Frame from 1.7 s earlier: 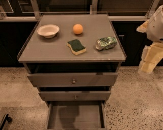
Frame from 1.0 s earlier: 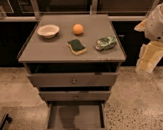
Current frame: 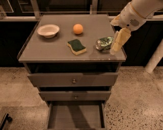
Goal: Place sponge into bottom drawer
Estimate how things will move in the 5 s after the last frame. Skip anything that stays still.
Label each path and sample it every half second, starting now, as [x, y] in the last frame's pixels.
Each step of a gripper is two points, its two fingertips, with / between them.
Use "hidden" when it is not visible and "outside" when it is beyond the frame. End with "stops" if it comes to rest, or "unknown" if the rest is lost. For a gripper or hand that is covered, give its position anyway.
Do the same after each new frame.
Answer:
robot gripper: [112, 53]/[111, 23] [107, 50]/[106, 22] [102, 49]/[103, 22] [97, 48]/[102, 22] [90, 46]/[95, 23] [81, 47]/[85, 26] [77, 50]/[82, 30] [76, 53]/[82, 33] [76, 53]/[81, 36] [76, 51]/[79, 38] [76, 51]/[79, 38]

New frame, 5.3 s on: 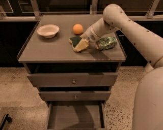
green and yellow sponge: [77, 44] [77, 45] [77, 46] [77, 48] [75, 50] [71, 59] [79, 75] [81, 77] [81, 82] [84, 94] [90, 112]
robot gripper: [76, 50]/[80, 37] [77, 52]/[80, 38] [78, 55]/[81, 38] [78, 58]/[81, 39] [76, 60]/[78, 40] [70, 70]/[76, 49] [77, 86]/[85, 66] [78, 87]/[86, 68] [78, 93]/[87, 74] [80, 105]/[89, 87] [86, 122]/[96, 108]

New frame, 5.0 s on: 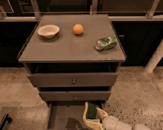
robot gripper: [86, 122]/[96, 108] [84, 123]/[94, 110] [84, 122]/[93, 110] [85, 121]/[93, 113] [86, 120]/[93, 115] [86, 119]/[93, 115] [87, 118]/[93, 115] [87, 117]/[93, 114] [87, 116]/[93, 113] stops

